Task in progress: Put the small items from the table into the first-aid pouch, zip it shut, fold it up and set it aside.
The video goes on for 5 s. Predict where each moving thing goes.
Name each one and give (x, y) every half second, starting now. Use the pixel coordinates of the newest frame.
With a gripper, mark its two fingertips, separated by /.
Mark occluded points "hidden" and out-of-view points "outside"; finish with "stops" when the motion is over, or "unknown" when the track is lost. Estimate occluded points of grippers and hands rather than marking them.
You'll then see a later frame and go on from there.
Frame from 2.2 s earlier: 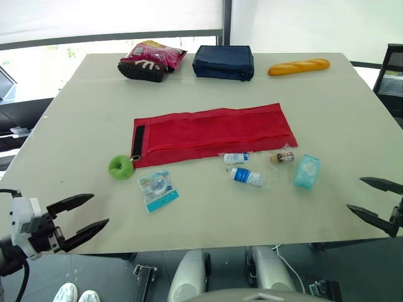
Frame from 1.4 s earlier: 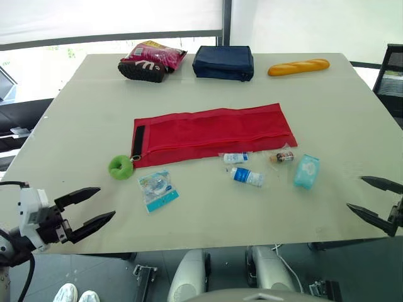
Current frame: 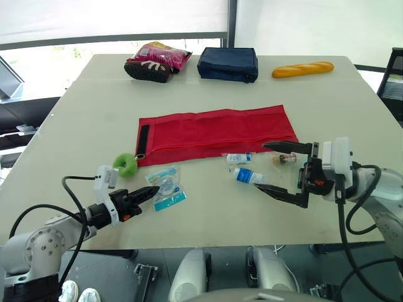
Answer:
red first-aid pouch: (216, 135) (216, 135) (214, 135) (213, 135) (213, 135) (212, 135) (214, 134) (228, 135) (242, 136) stops
green apple: (125, 165) (125, 165) (123, 166) (122, 166) (121, 167) (121, 166) (125, 166) (144, 173) (163, 180) (168, 182) (169, 183)
clear packet with teal header: (166, 188) (196, 159) (221, 147) (220, 148) (222, 149) (225, 151) (230, 152) (226, 159) (222, 165) (215, 167) (210, 166)
white bottle with wide blue label: (250, 177) (250, 177) (248, 177) (248, 177) (248, 177) (248, 178) (248, 179) (247, 180) (246, 180) (244, 181) (242, 182)
small white bottle in wrapper: (239, 158) (239, 158) (237, 159) (237, 159) hidden hidden (238, 156) (244, 159) (249, 161) hidden hidden
left gripper: (158, 186)/(160, 188) (188, 158)/(190, 160) (212, 147)/(215, 148) (207, 146)/(212, 148) (195, 142)/(206, 147) (174, 136)/(190, 149) (149, 128)/(167, 155) (171, 138)/(182, 154) (193, 148)/(198, 153) (198, 150)/(201, 153) (198, 150)/(201, 153)
right gripper: (262, 145)/(253, 184) (247, 142)/(230, 166) (235, 144)/(215, 155) (234, 144)/(218, 152) (232, 148)/(225, 152) (233, 150)/(231, 152) (237, 151)/(235, 154) (232, 157)/(230, 159) (228, 162)/(225, 165) (218, 163)/(216, 165) (213, 161)/(210, 163)

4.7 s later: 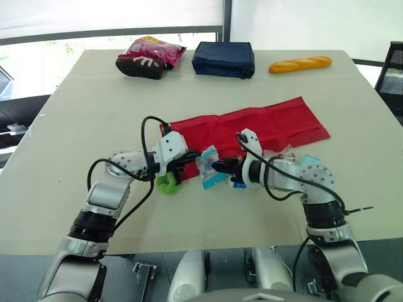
red first-aid pouch: (243, 137) (240, 136) (237, 135) (237, 133) (237, 132) (236, 132) (234, 131) (233, 131) (235, 131) (238, 131) (240, 133)
green apple: (168, 182) (169, 183) (170, 183) (171, 185) (172, 187) (176, 188) (180, 189) (184, 190) (186, 191) (188, 192) (190, 194)
clear packet with teal header: (212, 167) (209, 165) (207, 163) (206, 161) (205, 158) (206, 157) (207, 156) (208, 155) (210, 157) (211, 159) (205, 154)
left gripper: (198, 150)/(201, 154) (198, 150)/(201, 153) (198, 150)/(201, 153) (199, 152)/(202, 155) (200, 154)/(203, 157) (200, 153)/(202, 156) (200, 151)/(202, 154) (200, 149)/(201, 152) (201, 150)/(204, 153) (203, 152)/(206, 154) (206, 155)/(208, 158)
right gripper: (214, 162)/(212, 165) (212, 160)/(209, 162) (209, 157)/(207, 160) (210, 154)/(207, 157) (211, 151)/(208, 154) (214, 151)/(211, 153) (218, 151)/(215, 154) (222, 152)/(219, 155) (219, 154)/(216, 156) (216, 155)/(213, 158) (210, 154)/(207, 157)

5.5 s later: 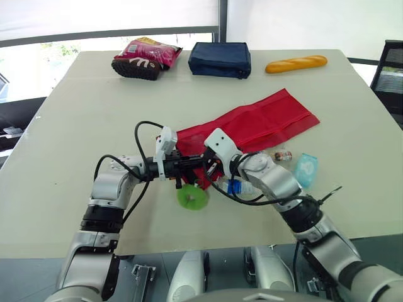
red first-aid pouch: (242, 135) (241, 135) (231, 134) (228, 131) (229, 131) (230, 131) (230, 131) (230, 131) stops
green apple: (193, 196) (187, 191) (163, 173) (154, 163) (154, 162) hidden hidden hidden hidden hidden (156, 165)
clear packet with teal header: (198, 148) (194, 145) (180, 135) (177, 129) (178, 127) (178, 127) (178, 127) (178, 128) hidden hidden hidden
white bottle with wide blue label: (239, 187) (240, 187) (240, 186) (242, 186) (243, 186) (243, 186) (243, 186) (243, 186) (243, 174) (243, 160) (243, 146)
left gripper: (209, 158)/(210, 161) (204, 155)/(206, 158) (182, 144)/(184, 148) (173, 133)/(179, 146) (204, 126)/(210, 149) (220, 123)/(225, 141) (224, 133)/(227, 138) (223, 138)/(226, 140) (223, 137)/(225, 140) stops
right gripper: (203, 153)/(201, 155) (214, 151)/(212, 154) (255, 149)/(253, 151) (291, 140)/(277, 161) (308, 137)/(284, 160) (309, 133)/(283, 156) (307, 138)/(282, 163) (271, 162)/(261, 192) (261, 161)/(255, 185) (260, 154)/(254, 169) (258, 146)/(253, 153)

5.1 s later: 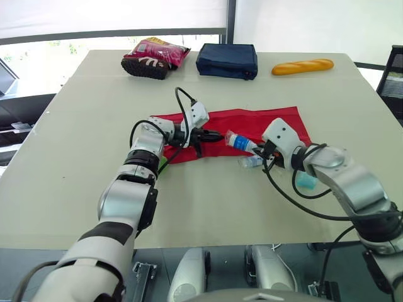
green apple: (156, 165) (156, 167) (157, 170) (157, 171) stops
white bottle with wide blue label: (243, 143) (235, 141) (228, 139) (222, 138) (222, 138) (223, 137) (224, 132) (227, 131) (227, 132) (225, 131) (223, 130)
right gripper: (258, 145)/(253, 150) (247, 143)/(242, 148) (236, 141)/(231, 146) (227, 141)/(222, 145) (226, 148)/(222, 151) (225, 151)/(222, 154) (223, 142)/(220, 145) (228, 143)/(225, 146) (232, 145)/(229, 147) (233, 142)/(230, 144) (233, 140)/(230, 142)

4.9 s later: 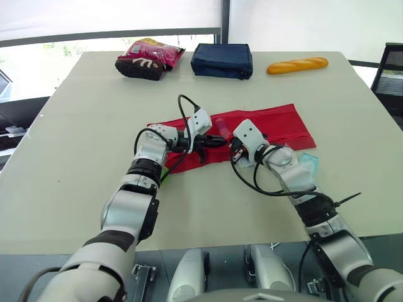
small white bottle in wrapper: (251, 162) (252, 163) (253, 163) (254, 162) (254, 162) (254, 162) (254, 162) (253, 160) (249, 156) (245, 153) (247, 147)
right gripper: (233, 140)/(230, 142) (232, 140)/(229, 142) (259, 144)/(257, 147) (293, 148)/(288, 158) (318, 149)/(308, 171) (329, 150)/(317, 180) (286, 151)/(282, 178) (260, 152)/(259, 175) (257, 153)/(254, 170) (254, 154)/(249, 164) (254, 149)/(247, 155)

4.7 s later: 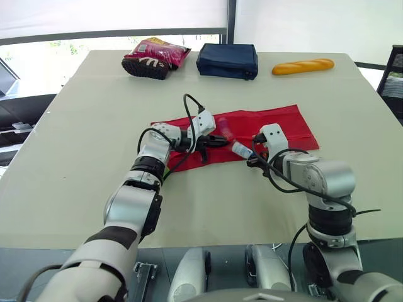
small white bottle in wrapper: (244, 151) (248, 143) (242, 131) (234, 130) (235, 131) (236, 132) (236, 133) (237, 133) stops
right gripper: (253, 155)/(247, 162) (252, 145)/(246, 150) (242, 138)/(239, 141) (236, 139)/(232, 143) (253, 140)/(244, 150) (270, 141)/(256, 157) (324, 153)/(309, 175) (402, 173)/(389, 202) (339, 156)/(321, 183) (297, 140)/(293, 169) (290, 150)/(290, 176)

